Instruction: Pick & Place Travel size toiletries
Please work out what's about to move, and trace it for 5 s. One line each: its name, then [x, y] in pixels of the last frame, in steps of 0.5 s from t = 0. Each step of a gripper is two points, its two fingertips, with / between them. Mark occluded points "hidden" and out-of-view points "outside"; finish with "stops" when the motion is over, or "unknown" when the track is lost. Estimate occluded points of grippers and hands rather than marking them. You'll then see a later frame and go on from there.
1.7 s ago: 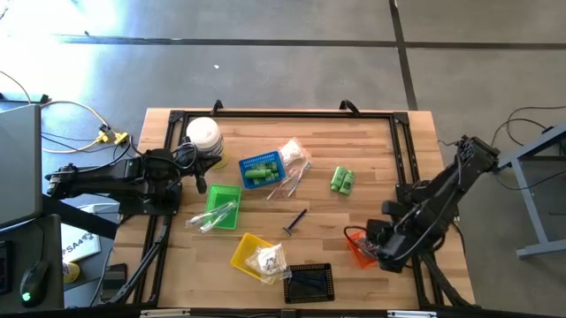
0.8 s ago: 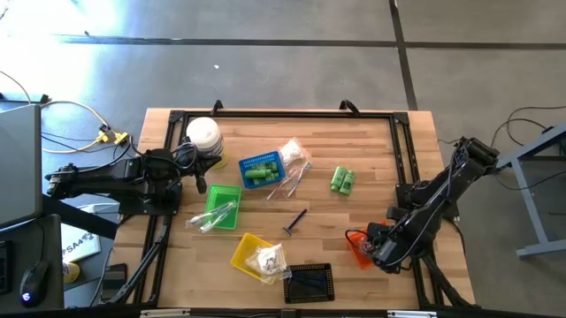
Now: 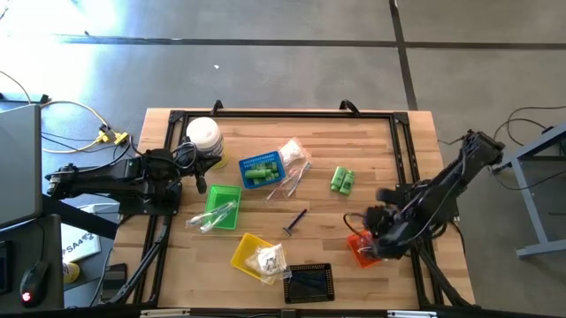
dark blue razor: [295, 222] [295, 222] [295, 222] [295, 222] [295, 219] [295, 212] [298, 211] [304, 245] [308, 269] hidden hidden
robot's right gripper: [367, 227]/[367, 221] [320, 206]/[320, 206] [294, 207]/[293, 206] [297, 226]/[290, 217] [298, 220]/[293, 214] [297, 217]/[296, 216] [301, 210]/[300, 208] [316, 250]/[315, 248] [313, 279]/[313, 277] [311, 286]/[309, 282] [311, 278]/[307, 272]

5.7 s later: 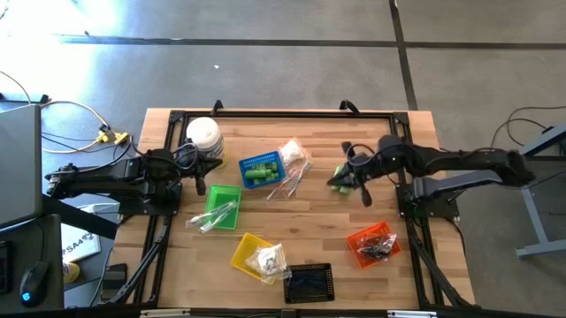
wrapped pale toothbrush: [282, 185] [282, 185] [282, 185] [282, 185] [282, 185] hidden hidden hidden [280, 197] [258, 198] [235, 199]
wrapped blue and white toothbrush: [298, 178] [298, 178] [298, 178] [298, 178] [298, 178] [299, 179] [301, 180] [316, 192] [338, 211] [340, 213] [342, 215]
robot's left gripper: [223, 161]/[223, 161] [228, 161]/[228, 161] [265, 174]/[265, 175] [279, 190]/[281, 201] [274, 193]/[278, 203] [274, 191]/[277, 201] [275, 199]/[276, 209] [276, 202]/[277, 209] [275, 202]/[275, 203] [273, 183]/[273, 184] [217, 174]/[218, 174]

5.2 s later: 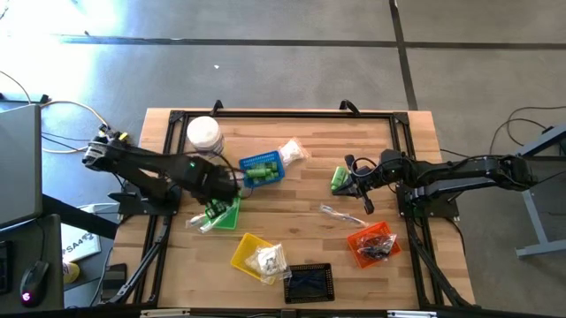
wrapped pale toothbrush: [226, 200] [204, 207] [211, 210] stops
robot's left gripper: [207, 190]/[207, 191] [190, 208]/[191, 209] [198, 210]/[198, 211] [195, 204]/[201, 214] [216, 182]/[220, 199] [236, 168]/[236, 169] [220, 166]/[220, 166] [214, 167]/[214, 167] [218, 168]/[218, 168] stops
robot's right gripper: [332, 194]/[332, 194] [332, 193]/[332, 193] [332, 193]/[332, 193] [332, 193]/[332, 193] [332, 193]/[332, 193] [332, 193]/[332, 193] [332, 192]/[332, 192] [331, 190]/[331, 190] [321, 158]/[321, 158] [313, 149]/[314, 147] [303, 159]/[304, 148]

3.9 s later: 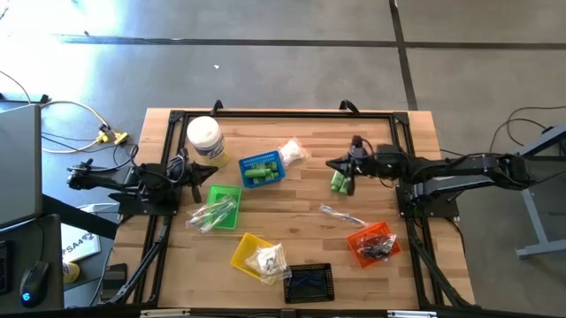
clear bag of white cotton: [293, 152] [293, 152] [293, 152] [292, 151] [291, 150] [289, 149] [289, 142] [289, 152] [272, 208] [255, 239] [253, 252]
robot's right gripper: [325, 164]/[325, 164] [315, 144]/[315, 144] [307, 157]/[308, 147] [298, 158]/[300, 147] [296, 159]/[297, 153] [294, 154]/[294, 154] [296, 145]/[296, 145] [299, 156]/[299, 155] [286, 211]/[286, 210] [263, 243]/[263, 242] [263, 251]/[262, 250]

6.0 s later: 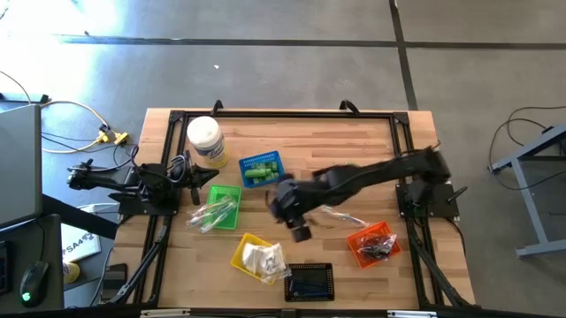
black basket: [309, 283] [309, 283] [309, 283] [309, 283] [310, 279] [312, 271] stops
robot's right gripper: [277, 225]/[274, 215] [313, 247]/[310, 238] [313, 264]/[310, 252] [316, 270]/[312, 256] [316, 269]/[313, 257] [315, 253]/[314, 251] [315, 259]/[314, 253] [318, 250]/[313, 238] [332, 193]/[331, 190] [345, 181]/[345, 181] [347, 171]/[347, 171]

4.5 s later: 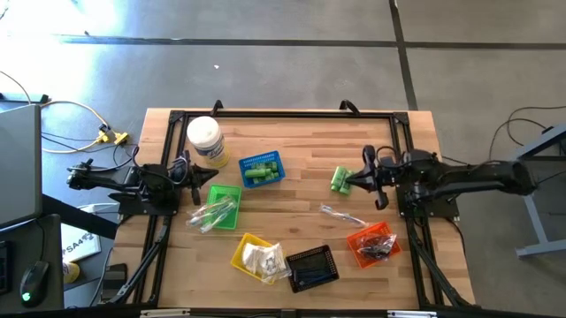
robot's left gripper: [219, 172]/[219, 172] [219, 170]/[219, 170] [218, 164]/[218, 164] [258, 155]/[258, 156] [316, 152]/[319, 163] [335, 161]/[342, 173] [337, 171]/[344, 182] [336, 171]/[342, 183] [344, 159]/[348, 173] [338, 174]/[339, 188] [334, 175]/[335, 188]
robot's right gripper: [345, 181]/[345, 181] [347, 171]/[347, 171] [346, 174]/[346, 174] [350, 181]/[350, 181] [359, 190]/[359, 190] stops

